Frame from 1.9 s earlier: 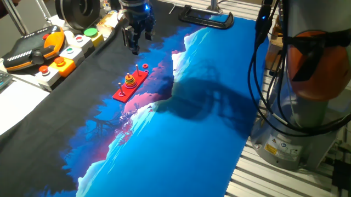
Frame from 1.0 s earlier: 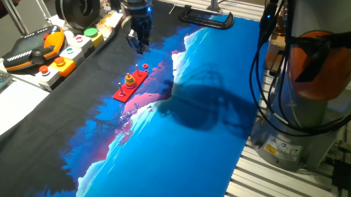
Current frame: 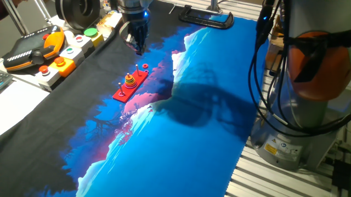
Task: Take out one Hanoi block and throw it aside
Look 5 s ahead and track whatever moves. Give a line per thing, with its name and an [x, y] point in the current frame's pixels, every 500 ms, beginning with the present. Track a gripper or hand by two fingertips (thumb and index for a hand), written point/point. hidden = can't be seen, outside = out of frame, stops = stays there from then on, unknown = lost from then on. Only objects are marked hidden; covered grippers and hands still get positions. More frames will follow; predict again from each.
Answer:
human hand: outside outside [18, 4]/[20, 2] [22, 6]/[25, 3] [23, 6]/[27, 3] [24, 8]/[28, 5] [25, 9]/[29, 6] [25, 10]/[30, 7] stops
gripper: [140, 53]/[140, 53] [137, 57]/[137, 57] [134, 60]/[134, 60] [132, 62]/[132, 62] [132, 64]/[132, 64] [133, 67]/[133, 67] [133, 69]/[133, 69] [130, 73]/[135, 68] [128, 76]/[134, 69] [128, 78]/[134, 72] [127, 79]/[133, 73]

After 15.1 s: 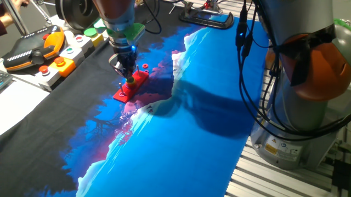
small orange ring: [129, 74] [128, 73] [128, 68] [134, 58] [140, 55] [146, 55] [150, 58] [151, 63] [152, 65] stops
human hand: [24, 5]/[29, 3] [23, 5]/[27, 2] outside outside [23, 7]/[25, 2] [27, 7]/[30, 2] [30, 7]/[35, 1] [33, 7]/[40, 1] [34, 7]/[41, 2] [35, 8]/[42, 3] [33, 8]/[39, 2]
gripper: [127, 76]/[130, 71] [127, 74]/[130, 70] [127, 68]/[131, 64] [133, 59]/[137, 55] [140, 57]/[143, 53] [146, 57]/[149, 53] [149, 60]/[151, 56] [150, 64]/[152, 60] [150, 67]/[152, 63] [150, 69]/[152, 65] [151, 66]/[151, 66]

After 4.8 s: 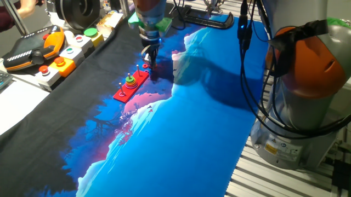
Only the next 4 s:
human hand: [35, 8]/[42, 3] [30, 7]/[34, 1] outside outside outside outside outside outside outside
gripper: [151, 67]/[151, 67] [148, 61]/[148, 61] [141, 56]/[141, 56] [134, 56]/[134, 56] [133, 57]/[133, 57] [135, 56]/[135, 56] stops

